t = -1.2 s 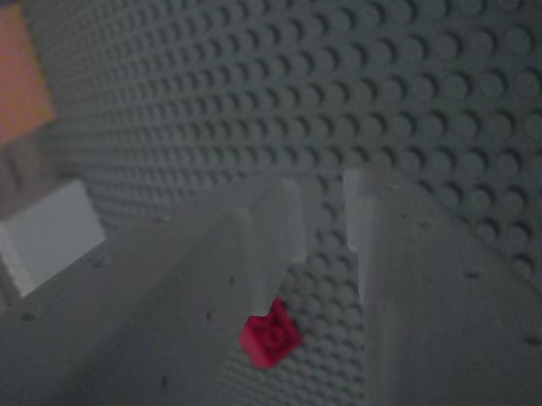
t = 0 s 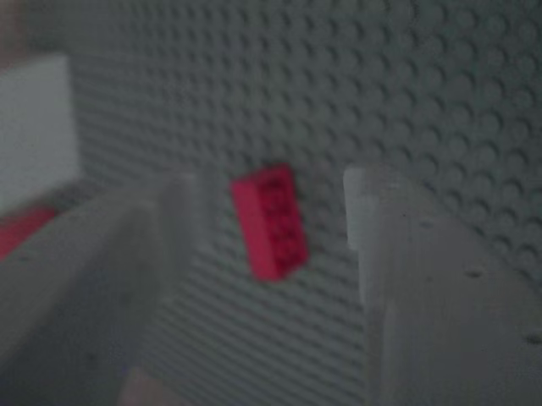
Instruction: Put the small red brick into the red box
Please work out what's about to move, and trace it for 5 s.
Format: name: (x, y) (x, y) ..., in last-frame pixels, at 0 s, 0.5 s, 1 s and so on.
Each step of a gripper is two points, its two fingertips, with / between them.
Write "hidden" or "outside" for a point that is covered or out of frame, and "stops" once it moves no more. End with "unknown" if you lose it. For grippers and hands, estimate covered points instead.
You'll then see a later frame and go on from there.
small red brick: (269, 222) (275, 191) (281, 160) (286, 157) (290, 173) (295, 188) (296, 195) (324, 184) (463, 131) hidden hidden
robot gripper: (212, 172)/(352, 171) (164, 173)/(352, 171) (117, 174)/(352, 171) (127, 174)/(353, 171) (175, 175)/(354, 170) (224, 175)/(355, 169) (242, 175)/(356, 169) (241, 175)/(355, 169) (242, 174)/(353, 170) (261, 175)/(352, 171) (293, 176)/(352, 171)

